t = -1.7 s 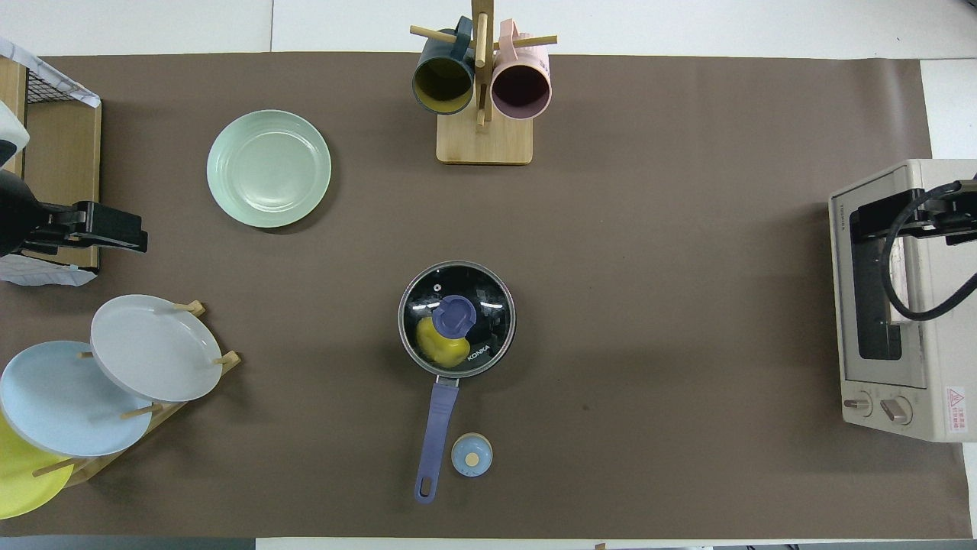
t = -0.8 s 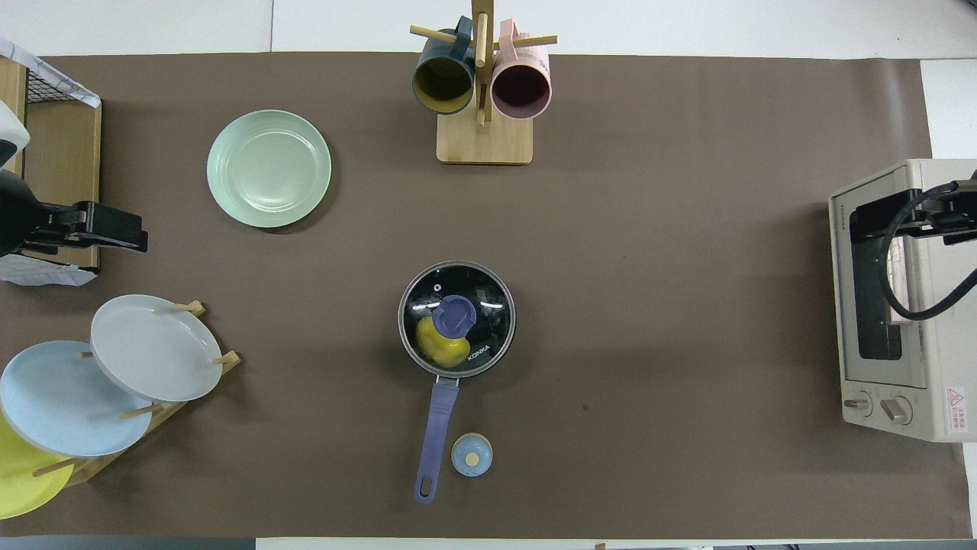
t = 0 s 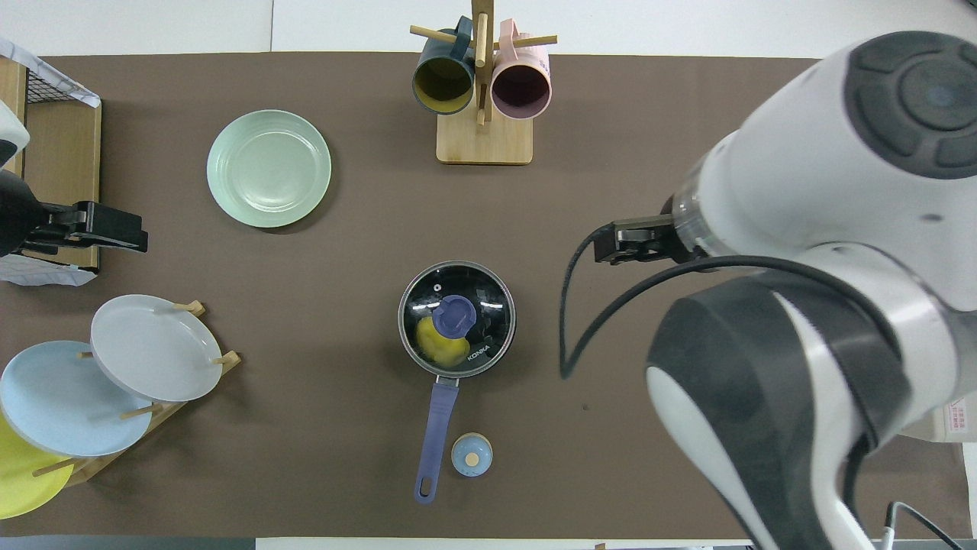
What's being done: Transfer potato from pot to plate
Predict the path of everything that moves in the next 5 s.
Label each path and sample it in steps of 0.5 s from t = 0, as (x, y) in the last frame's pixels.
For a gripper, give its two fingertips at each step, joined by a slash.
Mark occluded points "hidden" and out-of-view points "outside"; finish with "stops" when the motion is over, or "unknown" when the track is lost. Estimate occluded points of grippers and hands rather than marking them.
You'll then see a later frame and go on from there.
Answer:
robot's right gripper: (701, 251)/(620, 255) (543, 277)/(467, 276) (503, 290)/(428, 288) (489, 299)/(419, 298) (488, 298)/(423, 303) (482, 302)/(420, 310) (478, 309)/(418, 318) (479, 310)/(419, 319) (480, 308)/(423, 317) stops

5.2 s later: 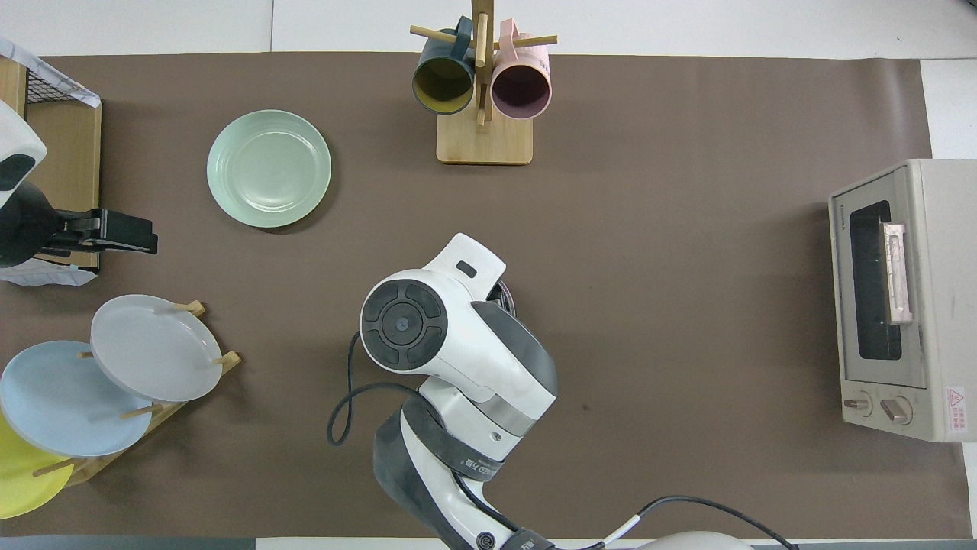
glass lid with blue knob: (456, 318) (456, 318) (456, 318) (456, 317) (467, 304) (537, 261) (675, 219) (721, 221) (726, 231) stops
robot's left gripper: (147, 242)/(64, 245) (147, 241)/(64, 245) (148, 242)/(65, 245) (149, 243)/(66, 246) (149, 243)/(66, 246) (169, 242)/(86, 249) (259, 264)/(181, 279) (395, 283)/(329, 309) (466, 285)/(411, 312) (471, 306)/(421, 333) (475, 319)/(427, 349)
robot's right gripper: (481, 304)/(430, 312) (479, 303)/(429, 311) (476, 301)/(433, 308) (475, 301)/(434, 307) (476, 295)/(435, 301) (538, 248)/(496, 259) (701, 185)/(663, 202) (740, 202)/(707, 218) (746, 209)/(713, 225) (752, 211)/(710, 231) (758, 197)/(702, 219)

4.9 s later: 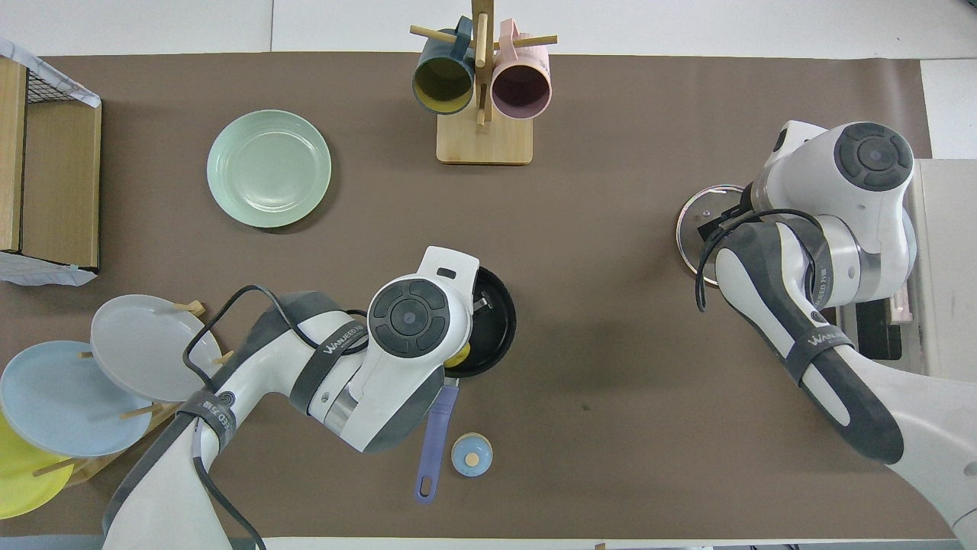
yellow potato: (443, 341) hidden hidden hidden (453, 338) (456, 336) (455, 333) (428, 311) (360, 262) (282, 193) (250, 146)
robot's left gripper: (475, 317)/(426, 346) (474, 318)/(428, 350) (476, 314)/(431, 347) (475, 313)/(431, 346) (470, 316)/(436, 341) (468, 318)/(439, 339) (466, 315)/(437, 336) (447, 294)/(413, 316) (365, 228)/(325, 247) (264, 164)/(224, 175) (263, 127)/(228, 132)
robot's right gripper: (757, 199)/(705, 223) (804, 211)/(735, 226) (846, 226)/(770, 240) (874, 226)/(797, 238) (878, 231)/(799, 238) (893, 233)/(812, 240) (937, 245)/(855, 245) (930, 244)/(848, 245) stops

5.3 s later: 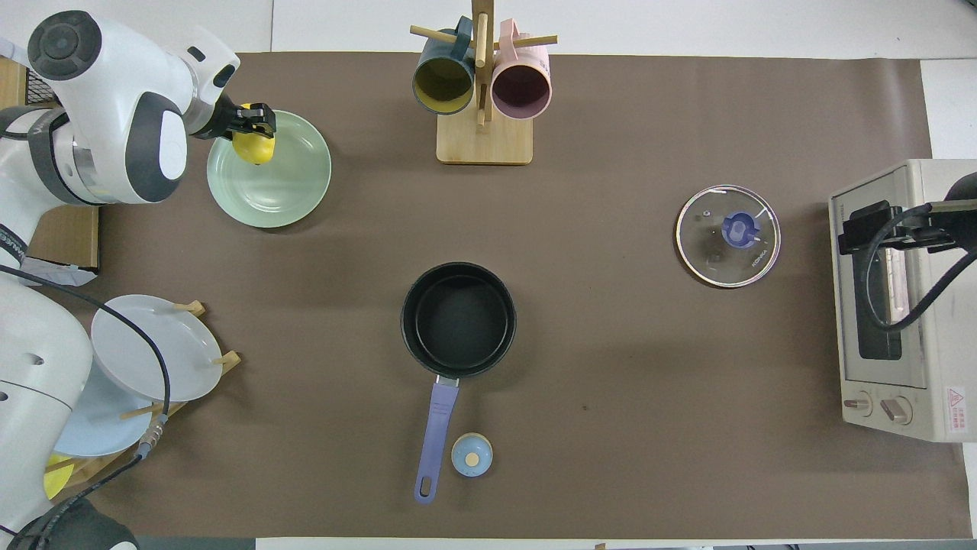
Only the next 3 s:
yellow potato: (253, 137) (266, 144) (277, 148) (287, 147) (302, 148) stops
robot's left gripper: (266, 129)/(231, 132) (278, 142)/(233, 142) (261, 129)/(204, 130) (167, 133)/(96, 137) (97, 208)/(11, 212) (113, 247)/(28, 250) (106, 243)/(21, 247)

